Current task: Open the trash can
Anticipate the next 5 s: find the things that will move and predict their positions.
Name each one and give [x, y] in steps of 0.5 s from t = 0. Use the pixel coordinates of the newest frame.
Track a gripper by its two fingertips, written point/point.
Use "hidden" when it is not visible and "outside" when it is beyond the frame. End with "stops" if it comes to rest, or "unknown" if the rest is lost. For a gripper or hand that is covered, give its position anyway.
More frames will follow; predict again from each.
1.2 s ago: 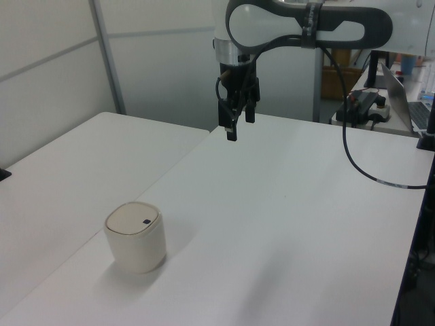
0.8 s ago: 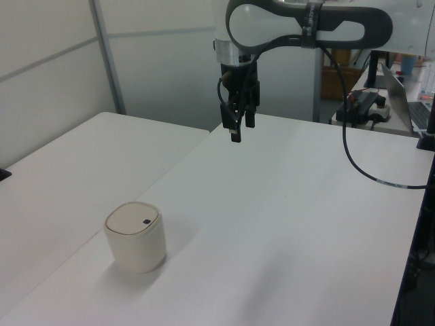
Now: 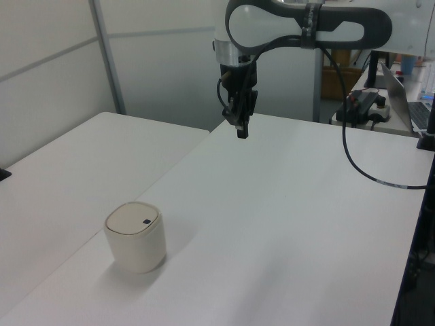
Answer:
cream trash can lid: [132, 218] [132, 218] [132, 218] [132, 218] [132, 218] [132, 218] [123, 207] [115, 198] stops
gripper: [243, 138]/[243, 138] [211, 158]/[211, 158] [168, 186]/[168, 186] [152, 202]/[152, 202] [144, 216]/[144, 216] [143, 222]/[143, 222] [149, 209]/[149, 209] [198, 161]/[198, 161] [230, 146]/[230, 147] [237, 138]/[227, 150] [241, 132]/[226, 151]

